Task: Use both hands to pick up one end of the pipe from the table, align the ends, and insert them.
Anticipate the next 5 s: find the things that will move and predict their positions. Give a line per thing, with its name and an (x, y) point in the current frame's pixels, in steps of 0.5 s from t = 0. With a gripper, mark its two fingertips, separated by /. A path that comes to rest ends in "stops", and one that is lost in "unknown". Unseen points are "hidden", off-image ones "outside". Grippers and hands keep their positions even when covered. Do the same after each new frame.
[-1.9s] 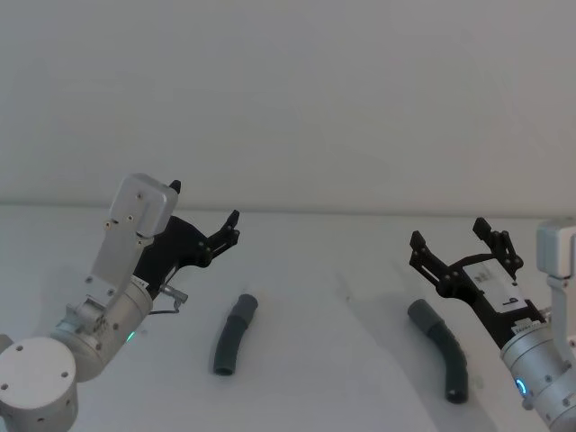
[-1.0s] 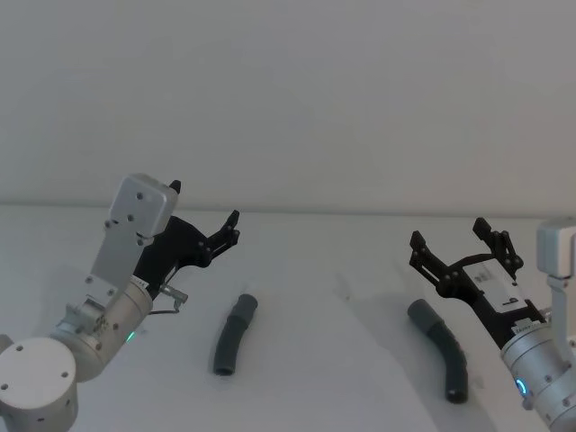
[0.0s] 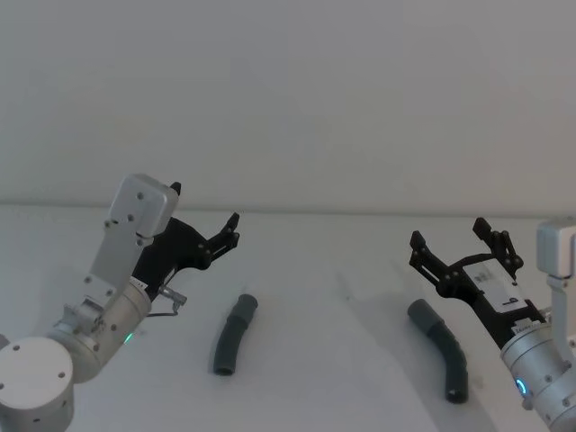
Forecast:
robot's left gripper: (193, 182)/(249, 215) (199, 205)/(252, 241) (199, 223)/(252, 259) (203, 243)/(254, 278) (207, 257)/(257, 293) (211, 271)/(260, 306) (218, 281)/(267, 316) (220, 287)/(270, 320) (220, 291)/(270, 321) (221, 294)/(270, 324) (220, 298)/(268, 327)

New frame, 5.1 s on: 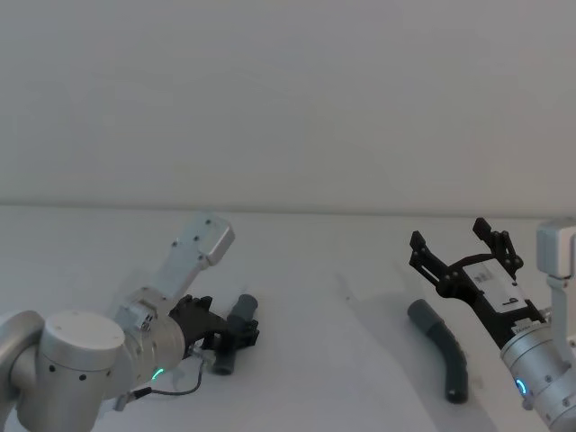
gray pipe with white connector: (236, 330) (231, 327) (226, 323) stops
robot's left gripper: (221, 299)/(266, 327) (231, 306)/(255, 321) stops
robot's right gripper: (416, 234)/(478, 220) (416, 234)/(478, 220) (416, 234)/(477, 220) (412, 252)/(472, 236) (414, 287)/(473, 267) (417, 315)/(475, 292) (418, 327)/(476, 305) (420, 335)/(476, 316) (421, 339)/(476, 320) (419, 342)/(473, 324) (417, 346)/(471, 327)

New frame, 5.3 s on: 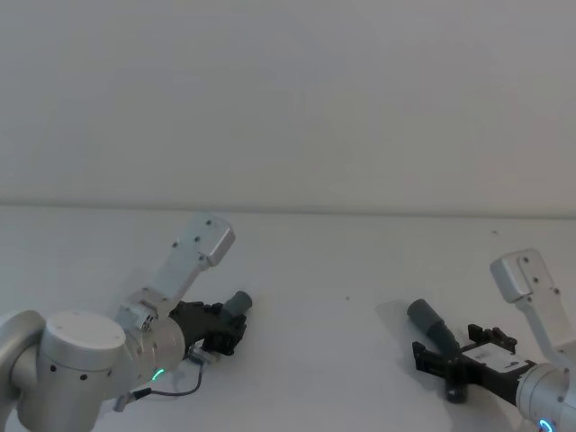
gray pipe with white connector: (224, 321) (224, 321) (224, 321) (231, 307) (239, 292) (246, 277) (253, 278) (261, 279) (268, 282) (271, 291) (275, 300)
gray corrugated pipe: (445, 348) (445, 348) (444, 348) (450, 336) (456, 323) (462, 311) (457, 313) (453, 316) (447, 320) (434, 333) (422, 347)
robot's left gripper: (233, 309)/(251, 319) (233, 309)/(251, 319) (234, 309)/(251, 319) (234, 309)/(251, 319) (246, 297)/(263, 309) (258, 267)/(275, 281) (270, 252)/(284, 269) (282, 250)/(292, 272) (291, 269)/(295, 294) (293, 282)/(295, 308) (296, 290)/(297, 316)
robot's right gripper: (417, 349)/(470, 329) (419, 349)/(468, 331) (430, 345)/(456, 336) (436, 344)/(452, 338) (435, 332)/(450, 326) (448, 305)/(463, 297) (467, 318)/(480, 307) (458, 322)/(470, 308) (438, 323)/(449, 306) (424, 333)/(434, 316) (411, 353)/(420, 334)

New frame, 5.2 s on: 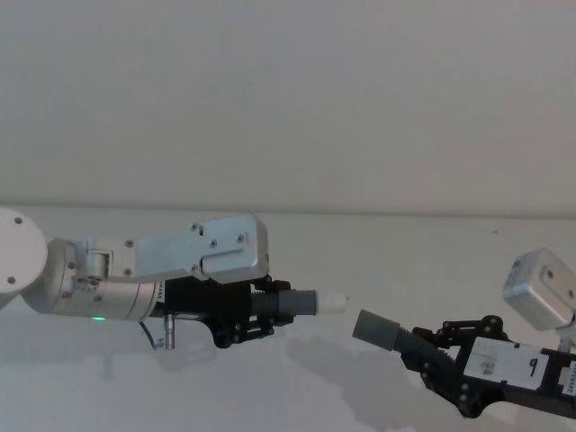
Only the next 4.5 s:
gray pipe with white connector: (276, 304) (280, 313) (282, 317) (282, 320) (281, 322) (281, 325) (281, 328) (283, 329) (285, 332) (288, 335)
gray corrugated pipe: (417, 352) (415, 356) (414, 357) (413, 357) (411, 356) (409, 354) (408, 354) (406, 357) (406, 364) (406, 366)
robot's left gripper: (298, 294)/(299, 320) (303, 303)/(304, 330) (305, 307)/(305, 334) (304, 310)/(305, 337) (304, 312)/(305, 340) (304, 315)/(305, 343) (304, 318)/(304, 346) (307, 322)/(306, 349) (311, 325)/(310, 353) (313, 328)/(312, 355)
robot's right gripper: (408, 358)/(416, 339) (405, 364)/(414, 345) (405, 366)/(413, 347) (403, 366)/(412, 347) (399, 366)/(407, 347) (397, 364)/(406, 345) (397, 361)/(406, 343) (394, 365)/(402, 346) (392, 371)/(399, 350) (391, 372)/(398, 352)

